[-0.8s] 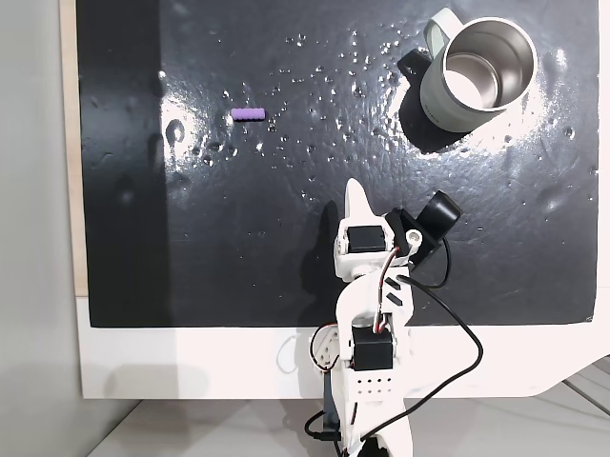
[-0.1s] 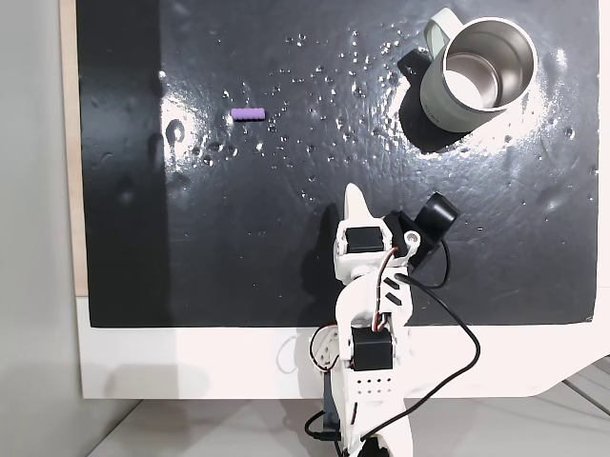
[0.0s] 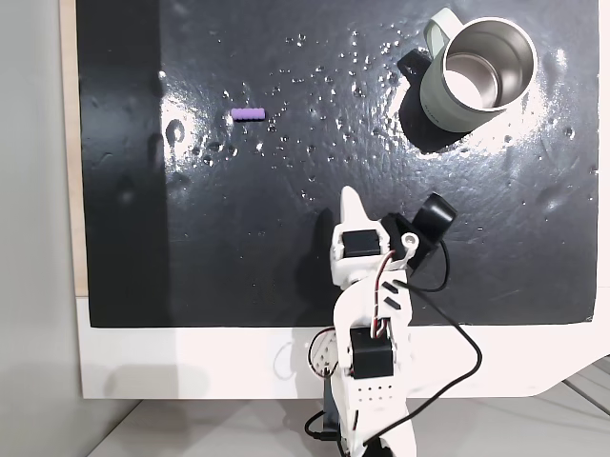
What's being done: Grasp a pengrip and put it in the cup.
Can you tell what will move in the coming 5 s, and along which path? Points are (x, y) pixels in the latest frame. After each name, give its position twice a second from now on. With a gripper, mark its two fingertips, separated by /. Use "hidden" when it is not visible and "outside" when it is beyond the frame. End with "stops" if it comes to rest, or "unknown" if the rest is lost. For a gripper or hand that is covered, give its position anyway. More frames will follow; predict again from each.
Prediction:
gripper: (351, 189)/(351, 189) (330, 187)/(330, 187) (293, 130)/(292, 121) (270, 106)/(269, 72) (249, 107)/(249, 71) (260, 126)/(262, 95) (249, 128)/(250, 103) (250, 128)/(250, 126) (248, 114)/(248, 113) (252, 87)/(251, 85) (353, 74)/(353, 73)

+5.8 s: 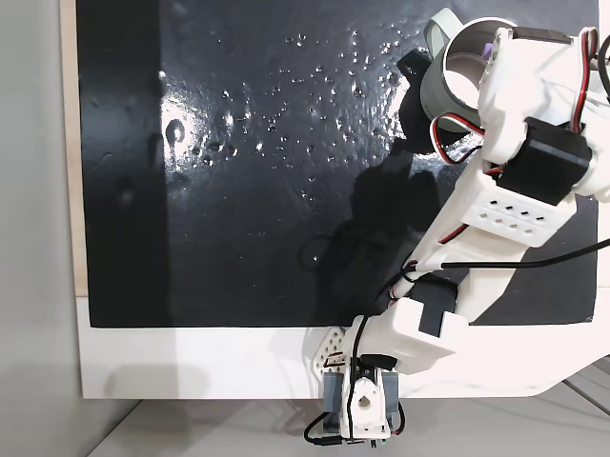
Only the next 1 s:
purple pen grip: (501, 53) (482, 70) (462, 87)
gripper: (510, 50)/(510, 48) (511, 50)/outside (518, 56)/outside

